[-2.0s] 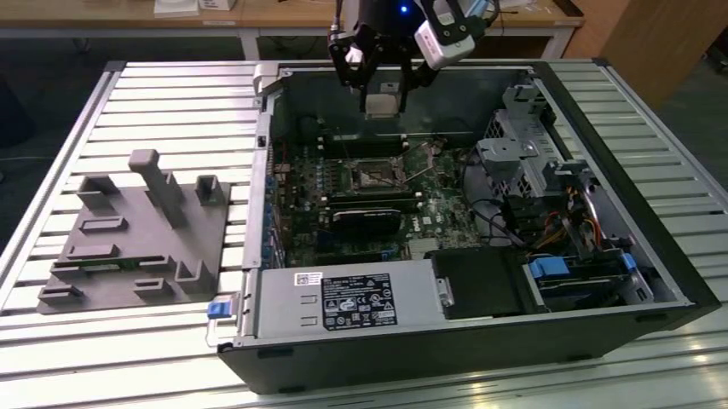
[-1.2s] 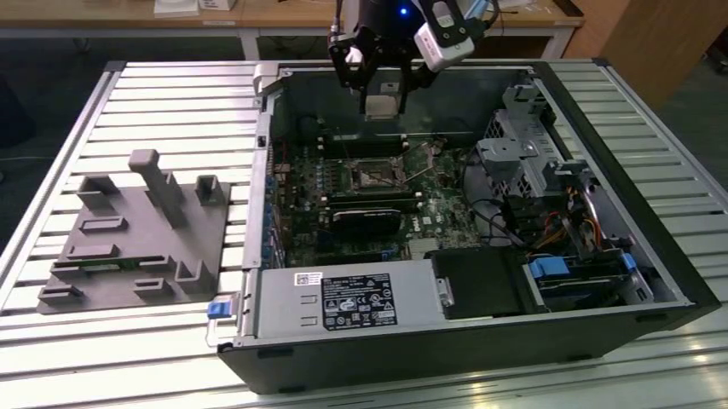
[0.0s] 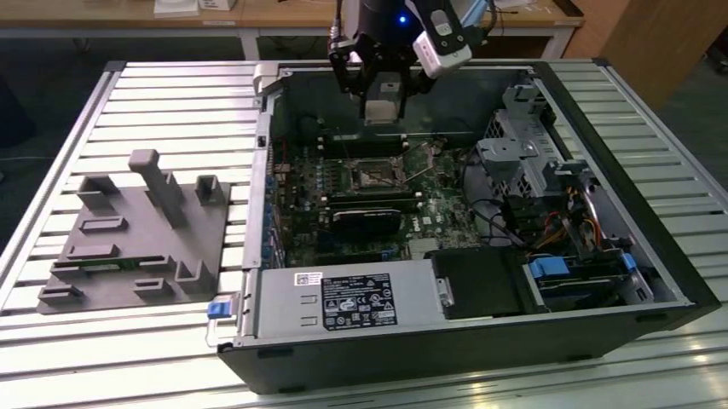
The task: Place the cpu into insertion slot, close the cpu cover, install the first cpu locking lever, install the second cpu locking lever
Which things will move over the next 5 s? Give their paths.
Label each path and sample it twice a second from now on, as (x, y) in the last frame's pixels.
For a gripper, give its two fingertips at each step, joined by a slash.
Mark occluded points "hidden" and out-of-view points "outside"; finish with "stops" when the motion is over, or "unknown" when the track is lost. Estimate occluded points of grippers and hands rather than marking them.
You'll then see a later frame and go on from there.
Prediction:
square silver CPU: (380, 112) (380, 118) (379, 123) (379, 128) (378, 133) (378, 138) (377, 142) (377, 145) (377, 149) stops
gripper: (397, 124)/(366, 125) (396, 129)/(365, 130) (396, 134)/(365, 134) (395, 138)/(365, 139) (394, 142)/(365, 143) (394, 147)/(364, 147) (393, 151)/(364, 151) (393, 154)/(364, 155) (392, 157)/(364, 158) stops

